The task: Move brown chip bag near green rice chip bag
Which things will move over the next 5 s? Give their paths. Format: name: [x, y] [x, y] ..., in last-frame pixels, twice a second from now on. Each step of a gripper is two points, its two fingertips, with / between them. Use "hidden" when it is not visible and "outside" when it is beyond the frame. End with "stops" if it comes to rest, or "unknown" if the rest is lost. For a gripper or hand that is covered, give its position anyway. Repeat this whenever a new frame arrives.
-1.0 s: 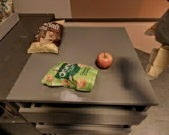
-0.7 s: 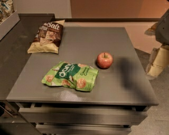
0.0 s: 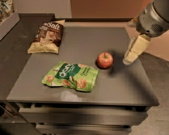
robot gripper: [126, 63]/[129, 25] [108, 50]/[115, 18] [89, 36]/[101, 12] [76, 32]/[91, 12] [64, 30]/[82, 13] [56, 34]/[81, 19] [49, 36]/[78, 24] [44, 37]/[74, 30] [41, 38]/[72, 32] [41, 40]/[72, 33] [41, 44]/[72, 37]

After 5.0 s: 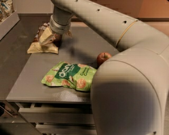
brown chip bag: [48, 38] [48, 38] [48, 38] [48, 38] [48, 37] [51, 36] [53, 34] [54, 33] [56, 35] [59, 36] [61, 39]
robot gripper: [41, 44]/[72, 37] [39, 47]/[70, 41] [36, 50]/[67, 43] [40, 51]/[62, 45] [46, 50]/[59, 45] [51, 46]/[58, 41] [54, 40]/[59, 36] [56, 37]/[60, 33] [60, 37]/[63, 33] [64, 38]/[66, 34] [66, 41]/[68, 37]

